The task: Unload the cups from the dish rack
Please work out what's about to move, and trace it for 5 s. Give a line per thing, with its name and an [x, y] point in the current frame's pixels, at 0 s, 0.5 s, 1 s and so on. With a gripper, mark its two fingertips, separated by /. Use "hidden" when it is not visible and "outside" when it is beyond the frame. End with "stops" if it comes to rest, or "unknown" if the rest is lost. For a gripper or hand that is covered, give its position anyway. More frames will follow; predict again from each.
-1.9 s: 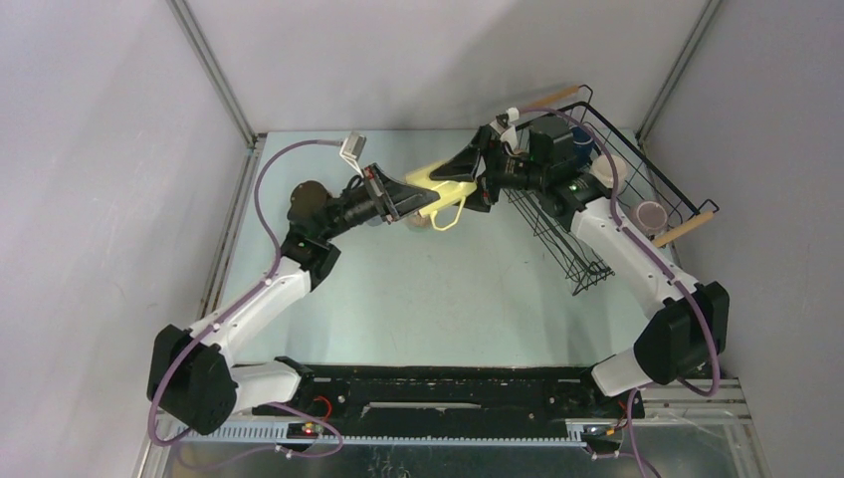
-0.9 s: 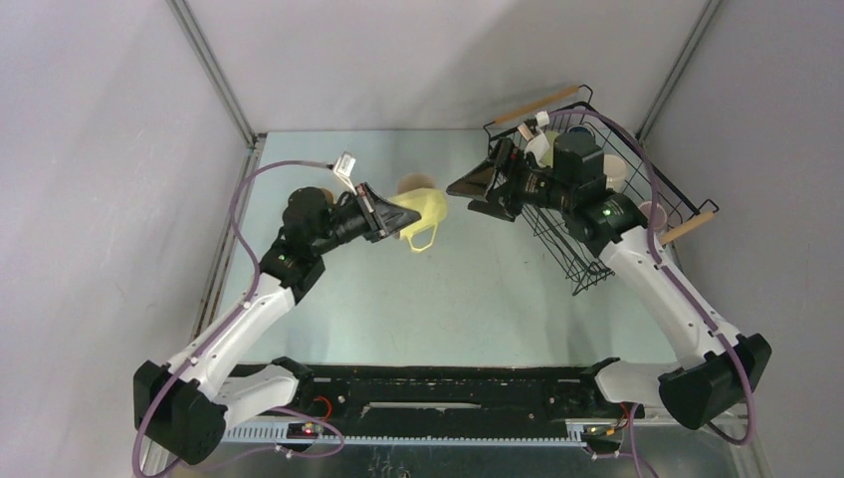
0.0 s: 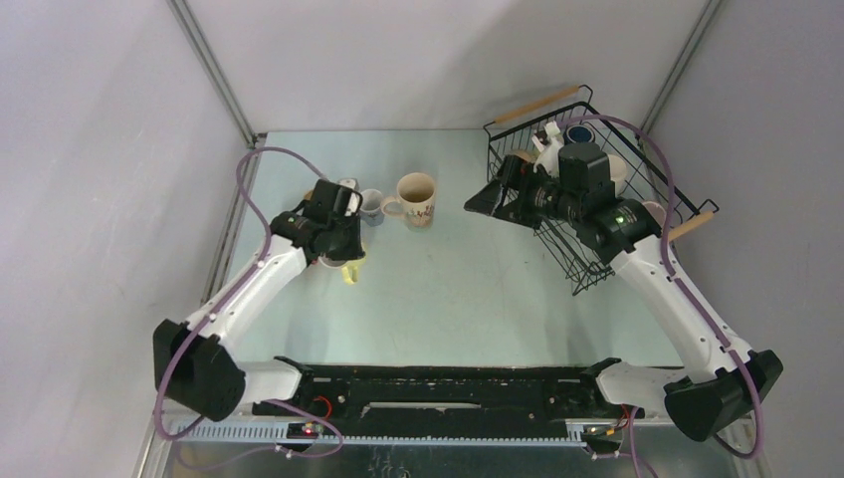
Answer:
robot's left gripper: [359, 253]/[360, 253] [355, 249]/[355, 249] [352, 250]/[352, 250] [351, 249]/[352, 249] [348, 246]/[358, 245] [340, 242]/[371, 239] [340, 223]/[375, 220] [368, 227]/[402, 232] [384, 236]/[416, 245] stops
robot's right gripper: [467, 205]/[495, 213] [471, 209]/[500, 216] [471, 210]/[501, 218] [472, 212]/[501, 220] [472, 212]/[502, 220] [471, 212]/[501, 221] [475, 209]/[507, 218] [513, 186]/[547, 202] [559, 184]/[595, 200] [578, 179]/[613, 192] [587, 188]/[617, 199]

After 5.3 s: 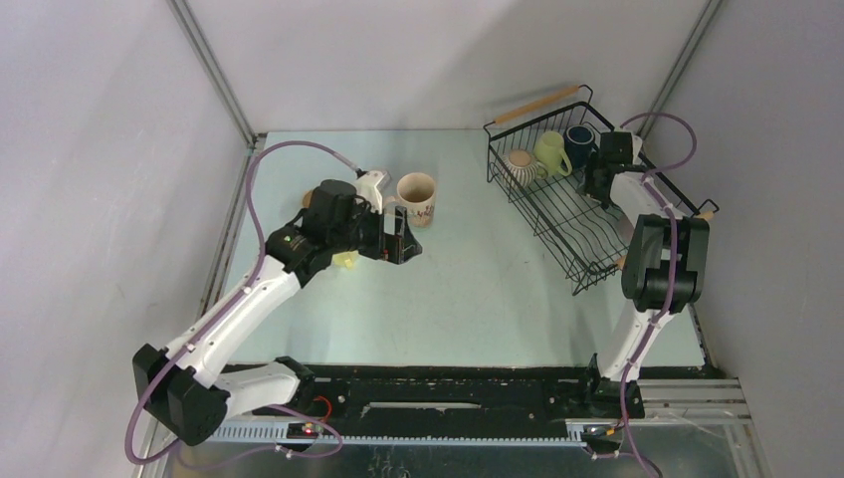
white ribbed mug with black handle: [604, 180] [603, 178] [601, 178] [601, 178] [603, 175] [600, 167] [585, 155] [533, 161] [491, 202] [459, 201] [445, 199]
robot's left gripper: [390, 240]/[420, 248] [391, 242]/[422, 250] [392, 242]/[422, 250] [392, 243]/[423, 251] [392, 243]/[423, 251] [392, 242]/[423, 250] [398, 239]/[427, 244] [407, 231]/[434, 231] [423, 238]/[438, 231] [439, 212]/[437, 201] [437, 200]/[429, 194]
robot's right gripper: [590, 193]/[615, 202] [599, 194]/[613, 199] [594, 194]/[602, 196] [593, 198]/[598, 199] [593, 200]/[599, 201] [602, 182]/[607, 184] [581, 176]/[587, 177] [533, 189]/[540, 190] [489, 234]/[495, 234] [455, 232]/[460, 233] [439, 231]/[442, 233]

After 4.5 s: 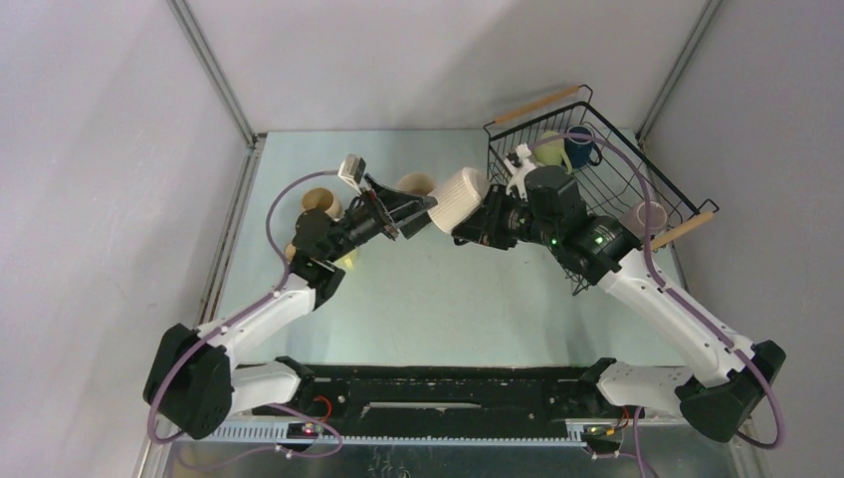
white ribbed mug with black handle: [458, 201] [444, 199] [438, 204] [428, 220] [400, 243] [375, 255] [376, 253] [380, 249] [383, 246] stops
robot's left gripper: [439, 210]/[436, 199] [436, 199]/[429, 195] [431, 201]/[431, 201] [429, 219]/[429, 219] [404, 245]/[405, 245] [391, 254]/[391, 254] [395, 248]/[396, 248] [400, 244]/[400, 244] [400, 244]/[400, 244] [396, 241]/[404, 242] [389, 237]/[413, 239]
robot's right gripper: [453, 233]/[458, 234] [437, 231]/[441, 232] [433, 235]/[436, 237] [433, 238]/[456, 242] [464, 244]/[493, 247] [470, 245]/[504, 248] [486, 231]/[520, 236] stops

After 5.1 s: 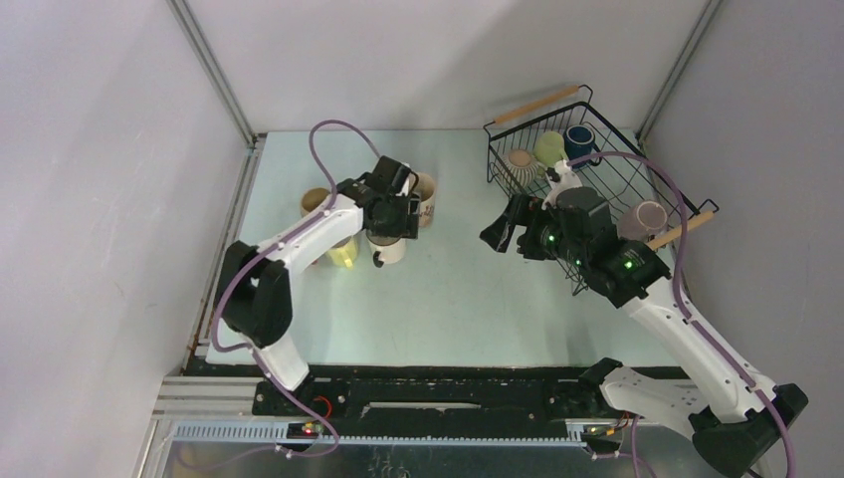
pink mug with black handle: [642, 222] [642, 222] [642, 222] [642, 222] [642, 222] [642, 222] [642, 222] [642, 222] [633, 216] [624, 209] [624, 212]
robot's left gripper: [388, 235]/[414, 236] [386, 214]/[421, 217] [388, 228]/[420, 235] [392, 231]/[422, 239] [395, 232]/[425, 241] stops
robot's right gripper: [483, 234]/[517, 239] [482, 224]/[517, 230] [526, 186]/[561, 201] [575, 180]/[611, 199] [610, 190]/[642, 214] [631, 191]/[657, 219] [641, 192]/[669, 218] [639, 202]/[668, 225] [629, 201]/[658, 223] [610, 195]/[640, 216] [612, 203]/[643, 221]

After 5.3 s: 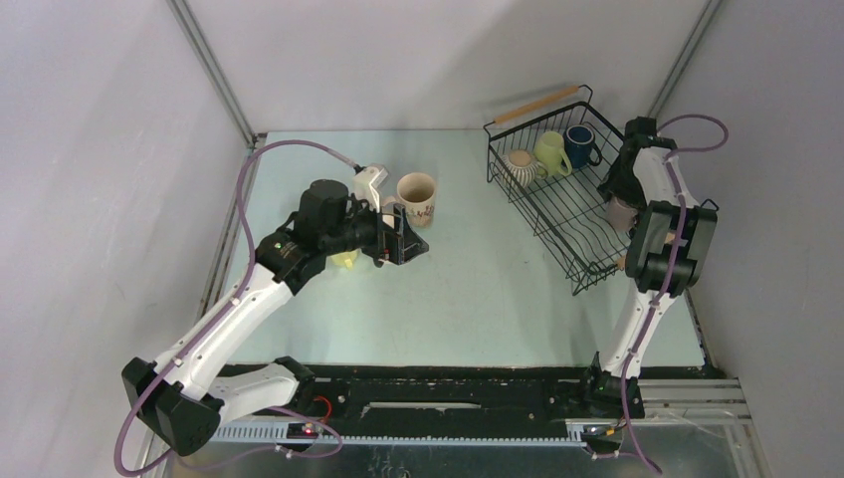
pink mug with black handle: [625, 211] [624, 206] [622, 193] [604, 178] [552, 179] [492, 178] [468, 174] [453, 175] [446, 178] [446, 179] [447, 186]
robot's left gripper: [399, 235]/[427, 246] [399, 236]/[428, 246] [399, 236]/[428, 246] [400, 234]/[428, 244] [410, 223]/[437, 226] [421, 199]/[443, 200] [436, 187]/[447, 188] [445, 180]/[447, 182] [449, 182]/[449, 182] [451, 183]/[451, 183] [456, 193]/[456, 193]
robot's right gripper: [612, 203]/[642, 218] [612, 197]/[644, 212] [610, 181]/[644, 196] [593, 166]/[629, 181] [540, 169]/[577, 182] [483, 170]/[513, 183] [462, 168]/[487, 183] [449, 168]/[468, 186] [443, 168]/[456, 190] [444, 170]/[458, 190] [451, 184]/[469, 202]

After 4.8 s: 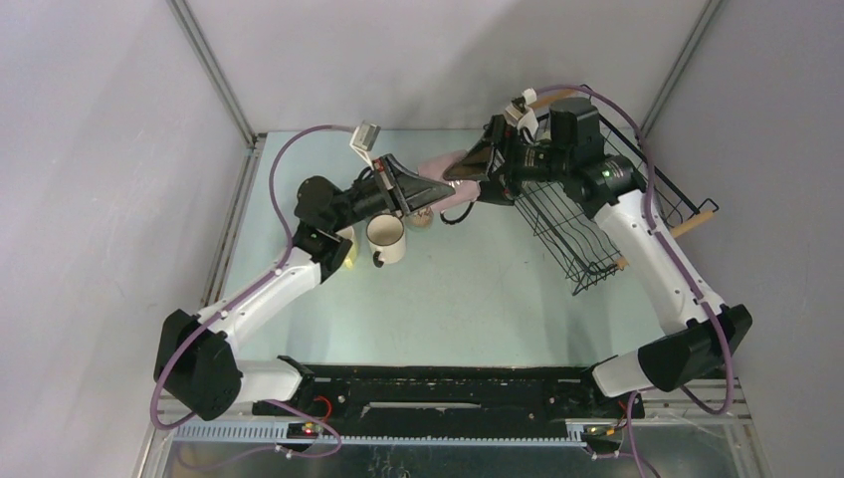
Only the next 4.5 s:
pink mug with black handle: [448, 184] [446, 190] [439, 211] [437, 234] [436, 243] stops
robot's left gripper: [453, 187]/[453, 187] [454, 191]/[454, 191] [450, 216]/[451, 216] [450, 241]/[450, 241] [455, 246]/[455, 246] [447, 251]/[448, 251] [444, 253]/[446, 254] [436, 247]/[457, 255] [434, 226]/[468, 238] [421, 207]/[457, 219]
robot's right gripper: [446, 177]/[464, 195] [460, 190]/[478, 206] [482, 194]/[505, 206] [517, 200]/[549, 211] [532, 213]/[567, 223] [531, 215]/[567, 225] [530, 216]/[566, 226] [530, 216]/[566, 226] [529, 215]/[564, 226] [521, 206]/[558, 218]

